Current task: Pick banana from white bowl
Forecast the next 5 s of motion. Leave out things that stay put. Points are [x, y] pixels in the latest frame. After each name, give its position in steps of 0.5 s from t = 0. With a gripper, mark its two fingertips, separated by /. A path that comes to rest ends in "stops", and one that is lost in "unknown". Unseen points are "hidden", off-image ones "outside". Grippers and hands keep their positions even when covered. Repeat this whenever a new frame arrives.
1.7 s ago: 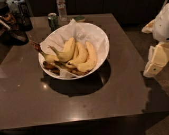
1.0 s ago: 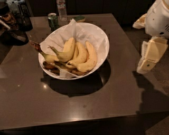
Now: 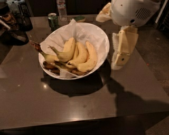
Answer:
robot gripper: [97, 20]/[115, 68] [84, 19]/[101, 62] [74, 23]/[91, 62] [69, 27]/[86, 63] [71, 25]/[86, 63] [66, 21]/[82, 58] [62, 20]/[79, 56] [60, 23]/[76, 55] [60, 25]/[74, 54] [59, 25]/[75, 55] [59, 25]/[76, 57]

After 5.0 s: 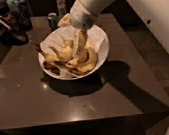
yellow banana with green stem: [66, 51] [66, 51] [66, 51] [66, 51] [65, 51] [66, 50] [67, 49] [67, 47] [67, 46] [63, 37] [57, 27]
robot gripper: [59, 25]/[76, 57] [59, 29]/[74, 59] [59, 34]/[73, 62] [59, 40]/[72, 64] [60, 49]/[71, 64] [61, 47]/[70, 60] [63, 46]/[69, 56] [64, 44]/[69, 55] [64, 44]/[69, 54] [60, 35]/[64, 45] [51, 25]/[58, 36]

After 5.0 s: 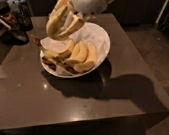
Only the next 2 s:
yellow banana with green stem: [57, 27] [46, 22] [36, 17] [41, 25] [43, 36]
robot gripper: [51, 25]/[58, 36] [41, 20]/[47, 32] [30, 14]/[37, 27] [34, 21]/[42, 35] [36, 30]/[43, 47]

